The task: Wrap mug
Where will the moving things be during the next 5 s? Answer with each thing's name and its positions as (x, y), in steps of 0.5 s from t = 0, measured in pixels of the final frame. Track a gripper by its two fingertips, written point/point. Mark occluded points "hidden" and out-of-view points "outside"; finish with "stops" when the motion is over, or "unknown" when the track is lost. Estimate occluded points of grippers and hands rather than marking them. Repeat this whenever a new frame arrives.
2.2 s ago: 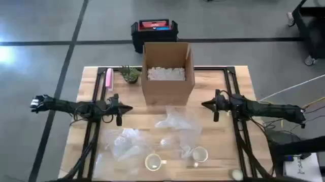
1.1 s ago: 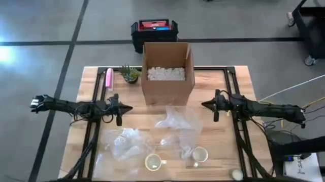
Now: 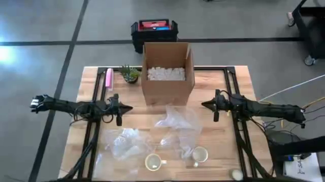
bubble wrap sheet: (123, 152) (123, 152) (123, 152) (123, 152) (123, 152) (123, 152) (123, 152) (123, 151) (120, 146) (120, 143) (121, 142)
left gripper: (133, 107)/(133, 108) (133, 107)/(133, 108) (133, 107)/(133, 108) (133, 106)/(133, 107) (132, 99)/(132, 100) (132, 104)/(132, 105) (134, 126)/(133, 129) (134, 141)/(132, 144) (130, 132)/(129, 134) (128, 129)/(126, 131) (125, 129)/(123, 131)

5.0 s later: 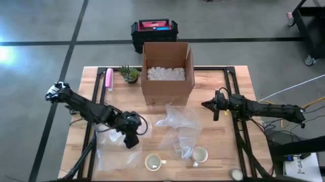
bubble wrap sheet: (121, 142) (121, 142) (121, 142) (125, 138) (128, 132) (129, 128) (130, 127) (130, 126) (139, 126) (149, 126) (150, 126)
bubble wrap sheet: (180, 131) (180, 131) (180, 131) (180, 131) (180, 131) (180, 131) (181, 131) (182, 130) (186, 130) (190, 129) (195, 128)
left gripper: (125, 129)/(123, 131) (122, 128)/(121, 130) (119, 129)/(117, 131) (125, 126)/(123, 128) (128, 118)/(127, 120) (129, 114)/(127, 116) (129, 114)/(128, 116) (130, 114)/(128, 116) (129, 114)/(128, 116) (128, 114)/(127, 116) (127, 117)/(125, 119)
right gripper: (201, 103)/(201, 105) (201, 103)/(201, 105) (201, 103)/(201, 105) (201, 104)/(201, 105) (191, 109)/(191, 110) (171, 118)/(172, 120) (154, 124)/(156, 127) (142, 127)/(143, 133) (150, 127)/(151, 131) (157, 126)/(158, 128) (162, 128)/(162, 130)

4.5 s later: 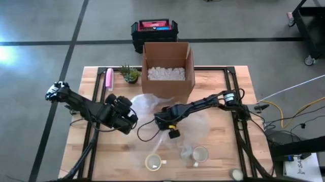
bubble wrap sheet: (149, 126) (150, 126) (150, 127) (149, 129) (148, 128) (150, 125) (151, 123) (150, 124) (149, 124) (150, 125) (155, 129)
bubble wrap sheet: (190, 129) (195, 128) (199, 128) (199, 128) (199, 128) (201, 128) (201, 127) (201, 127) (201, 127) (202, 127) (205, 125)
left gripper: (128, 114)/(127, 116) (127, 117)/(125, 119) (127, 121)/(125, 124) (131, 124)/(127, 131) (134, 125)/(130, 131) (134, 120)/(132, 123) (135, 124)/(134, 127) (136, 127)/(135, 129) (136, 124)/(135, 126) (133, 117)/(132, 119) (128, 110)/(127, 112)
right gripper: (157, 126)/(158, 128) (162, 128)/(162, 130) (164, 129)/(165, 131) (163, 129)/(164, 131) (164, 129)/(165, 133) (167, 128)/(170, 135) (169, 126)/(173, 135) (168, 127)/(170, 134) (164, 130)/(165, 134) (165, 136)/(166, 138) (172, 143)/(173, 145)

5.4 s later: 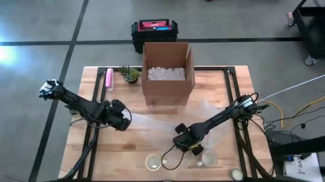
bubble wrap sheet: (155, 133) (154, 134) (156, 131) (155, 131) (153, 130) (152, 130) (150, 130) stops
cream mug: (154, 162) (154, 162) (154, 162) (154, 162) (154, 162) (154, 162) (154, 162) (154, 162) (154, 162) (154, 162) (154, 153)
left gripper: (126, 116)/(125, 118) (125, 126)/(124, 128) (125, 111)/(124, 113) (130, 120)/(127, 126) (129, 116)/(126, 121) (128, 117)/(124, 122) (127, 128)/(120, 135) (126, 140)/(117, 148) (141, 150)/(134, 158) (150, 155)/(147, 159) (152, 148)/(149, 151)
right gripper: (176, 145)/(177, 147) (175, 141)/(176, 142) (173, 141)/(174, 143) (172, 140)/(173, 141) (172, 140)/(173, 142) (171, 138)/(172, 141) (169, 135)/(172, 140) (167, 132)/(172, 139) (175, 135)/(178, 143) (183, 137)/(185, 146) (184, 138)/(186, 147)

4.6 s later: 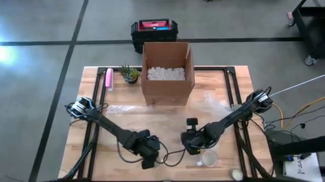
bubble wrap sheet: (148, 130) (148, 129) (147, 129) (147, 129) (147, 129) (148, 129) (144, 128) (139, 128) (134, 127) stops
cream mug: (154, 162) (154, 151) (154, 145) hidden hidden (148, 128) (148, 128) (147, 127) (147, 127) hidden hidden
left gripper: (152, 156)/(149, 159) (152, 146)/(149, 149) (151, 131)/(149, 134) (149, 122)/(148, 125) (143, 123)/(140, 128) (135, 126)/(128, 134) (133, 128)/(126, 137) (132, 131)/(126, 140) (140, 129)/(136, 140) (146, 127)/(142, 137) (148, 129)/(146, 133)
right gripper: (184, 137)/(186, 147) (184, 138)/(186, 147) (184, 139)/(186, 147) (185, 140)/(186, 147) (186, 141)/(187, 145) (186, 141)/(187, 143) (176, 137)/(176, 139) (163, 131)/(164, 133) (150, 125)/(150, 127) (146, 127)/(146, 129) (153, 122)/(154, 127)

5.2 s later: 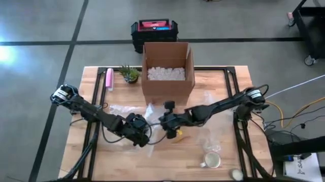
bubble wrap sheet: (135, 127) (134, 127) (134, 129) (135, 130) (136, 131) (136, 132) (136, 134) (135, 134) stops
left gripper: (148, 129)/(147, 132) (148, 129)/(146, 132) (146, 128)/(145, 131) (145, 127)/(144, 129) (144, 125)/(142, 128) (144, 125)/(142, 129) (144, 125)/(142, 130) (144, 128)/(140, 135) (146, 127)/(143, 135) (147, 129)/(145, 132) (147, 129)/(146, 131)
right gripper: (158, 119)/(160, 125) (152, 125)/(154, 130) (151, 126)/(152, 130) (150, 127)/(151, 130) (149, 128)/(149, 130) (148, 129)/(149, 131) (148, 129)/(149, 131) (148, 129)/(148, 131) (148, 129)/(149, 131) (152, 126)/(153, 131) (148, 130)/(150, 135)

